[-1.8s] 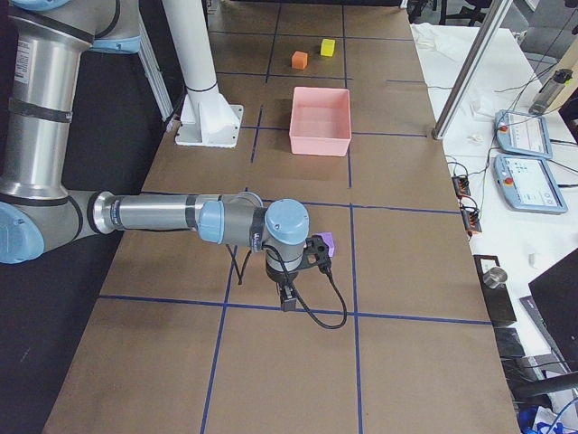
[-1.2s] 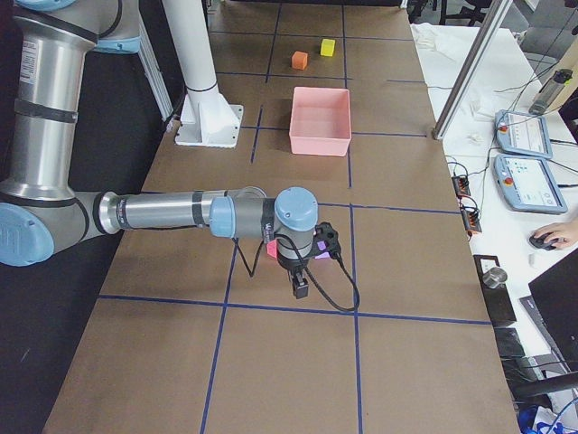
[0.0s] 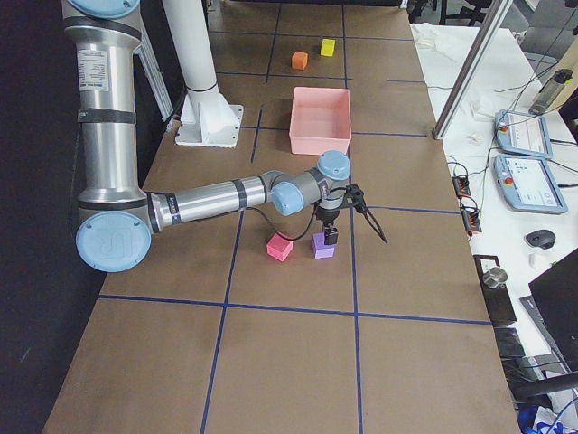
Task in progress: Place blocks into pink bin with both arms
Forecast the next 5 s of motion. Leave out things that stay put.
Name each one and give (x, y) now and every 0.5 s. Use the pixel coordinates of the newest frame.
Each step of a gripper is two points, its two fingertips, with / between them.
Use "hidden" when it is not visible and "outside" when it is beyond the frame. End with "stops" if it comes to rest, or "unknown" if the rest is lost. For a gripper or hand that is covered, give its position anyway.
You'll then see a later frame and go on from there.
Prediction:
purple block: (323, 245) (323, 247) (323, 249) (325, 240) (328, 201) (328, 159) (320, 148) (312, 138) (309, 134) hidden hidden
robot's left gripper: outside/(310, 0) outside outside outside outside outside outside outside outside/(332, 6) (336, 18)/(333, 26) (330, 33)/(327, 40)
robot's right gripper: (320, 220)/(328, 243) (322, 229)/(329, 251) (320, 240)/(327, 261) (323, 237)/(327, 251) (330, 199)/(333, 213) (329, 145)/(328, 157) (317, 113)/(314, 124) (315, 104)/(309, 119) (326, 107)/(322, 123) (337, 132)/(340, 150) (334, 169)/(344, 189)

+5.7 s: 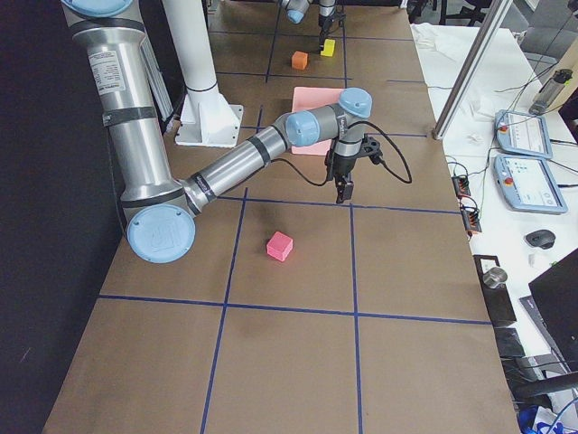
pinkish-red block: (279, 246) (279, 246) (279, 246) (279, 246) (279, 246) (279, 246) (279, 246) (279, 246) (279, 246) (282, 236) (285, 224)
yellow block: (327, 47) (331, 46) (335, 45) (341, 50) (326, 78) (316, 102) (317, 115) (317, 120) stops
robot's left gripper: (324, 43)/(320, 51) (324, 48)/(322, 53) (331, 47)/(330, 51) (335, 53)/(336, 56) (319, 78)/(320, 83) (310, 84)/(311, 93) stops
robot's right gripper: (329, 181)/(339, 202) (328, 183)/(338, 204) (325, 185)/(334, 206) (314, 197)/(324, 219) (303, 208)/(314, 230) (294, 204)/(306, 226) (283, 210)/(299, 230) (268, 230)/(288, 246) (268, 237)/(287, 253) (267, 238)/(285, 253) (273, 230)/(284, 241)

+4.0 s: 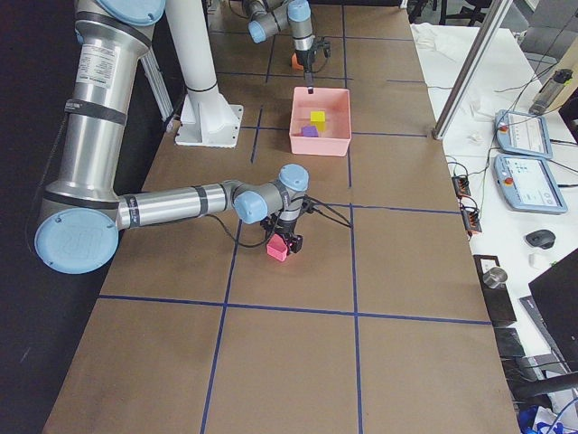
pinkish-red block: (279, 246) (282, 235) (285, 224) (288, 213) (302, 172) (315, 131) (324, 121) (329, 130) stops
robot's left gripper: (309, 84)/(310, 95) (309, 85)/(310, 95) (309, 84)/(309, 95) (311, 81)/(308, 92) (322, 65)/(316, 75) (330, 46)/(321, 55) (325, 40)/(316, 48) (318, 38)/(310, 46) (308, 43)/(301, 51) (300, 53)/(294, 61) (298, 58)/(292, 67)
robot's right gripper: (268, 237)/(288, 253) (267, 238)/(285, 253) (274, 229)/(284, 240) (286, 202)/(292, 215) (302, 155)/(305, 168) (316, 119)/(316, 130) (326, 110)/(324, 123) (327, 109)/(325, 124) (323, 112)/(321, 128) stops

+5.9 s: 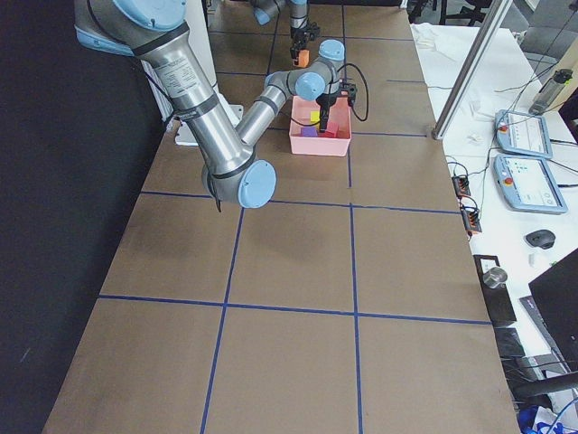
orange block: (302, 59) (308, 58) (312, 72) (313, 104) stops
robot's left gripper: (300, 60)/(296, 66) (306, 55)/(303, 61) (311, 66)/(309, 73) (315, 72)/(313, 85) (323, 55)/(318, 66) (340, 22)/(332, 32) outside outside outside stops
robot's right gripper: (323, 116)/(322, 132) (325, 131)/(327, 149) (325, 155)/(331, 174) (319, 179)/(329, 199) (309, 210)/(323, 232) (287, 249)/(300, 276) (274, 271)/(282, 301) stops

